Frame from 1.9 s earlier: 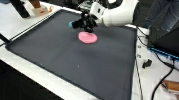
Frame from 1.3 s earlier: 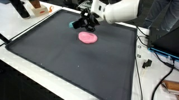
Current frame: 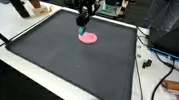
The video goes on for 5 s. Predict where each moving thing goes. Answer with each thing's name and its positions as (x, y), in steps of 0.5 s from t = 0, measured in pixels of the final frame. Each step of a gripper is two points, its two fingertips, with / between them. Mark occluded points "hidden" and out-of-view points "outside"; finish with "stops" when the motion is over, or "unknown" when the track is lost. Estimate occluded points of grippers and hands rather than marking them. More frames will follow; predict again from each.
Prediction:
teal scoop with black handle: (83, 23) (89, 26) (93, 27) (97, 30) (98, 31) (98, 32) (98, 34) (98, 34) (98, 34) (98, 33) (97, 29)
gripper: (81, 18)/(88, 21) (86, 22)/(93, 22) (89, 24)/(96, 22) (93, 26)/(99, 24) (94, 28)/(100, 26) (94, 29)/(100, 27) (94, 30)/(100, 28) (95, 31)/(100, 29) (94, 31)/(100, 29) (94, 30)/(100, 27) (93, 26)/(100, 24)

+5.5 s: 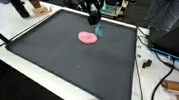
teal scoop with black handle: (96, 23) (97, 12) (97, 7) (97, 5) (97, 6) (93, 8) (86, 13) (82, 18) (80, 24) (80, 28) (81, 29)
gripper: (92, 18)/(99, 17) (95, 6)/(102, 6) outside outside outside (88, 1)/outside (81, 9)/(87, 4) (76, 16)/(80, 12) (75, 21)/(78, 18) (75, 24)/(79, 22) (76, 26)/(79, 23)

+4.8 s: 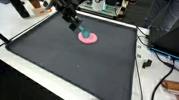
teal scoop with black handle: (81, 29) (81, 30) (81, 30) (81, 30) (80, 30) (81, 30) (80, 25) (81, 17) (84, 11) (86, 6) (86, 6)
gripper: (76, 25)/(79, 23) (76, 26)/(78, 24) (76, 26)/(79, 24) (76, 26)/(78, 24) (76, 26)/(78, 24) (76, 26)/(78, 24) (76, 23)/(79, 20) (76, 9)/(81, 5) outside outside outside

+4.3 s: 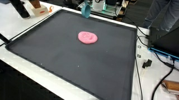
teal scoop with black handle: (85, 6) (86, 6) (87, 6) (90, 6) (88, 11) (86, 15) (84, 17) (83, 20) (82, 22) (80, 22) (79, 22)
gripper: outside outside outside outside (92, 3)/(98, 10) (90, 9)/(94, 16) (87, 11)/(90, 19) (87, 15)/(89, 23) (85, 17)/(88, 24) (83, 17)/(86, 25) (81, 18)/(84, 25)

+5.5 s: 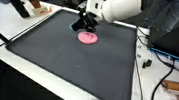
teal scoop with black handle: (76, 26) (74, 27) (78, 26) (83, 26) (88, 27) (91, 29) (91, 29) (88, 31) (86, 32) stops
gripper: (78, 21)/(82, 28) (75, 21)/(80, 28) (78, 14)/(84, 20) (82, 16)/(88, 19) (84, 21)/(90, 22) (87, 24)/(93, 23) (87, 25)/(92, 23) (84, 27)/(89, 25) (83, 28)/(87, 26) stops

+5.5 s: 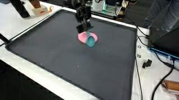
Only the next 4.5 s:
teal scoop with black handle: (87, 33) (87, 29) (86, 23) (89, 12) (92, 6) (95, 5) (98, 4) (99, 4) (97, 6) (89, 12)
gripper: (85, 28)/(89, 27) (84, 25)/(89, 24) (83, 18)/(89, 18) (86, 3)/(91, 4) outside outside outside outside outside (84, 9)/(89, 4)

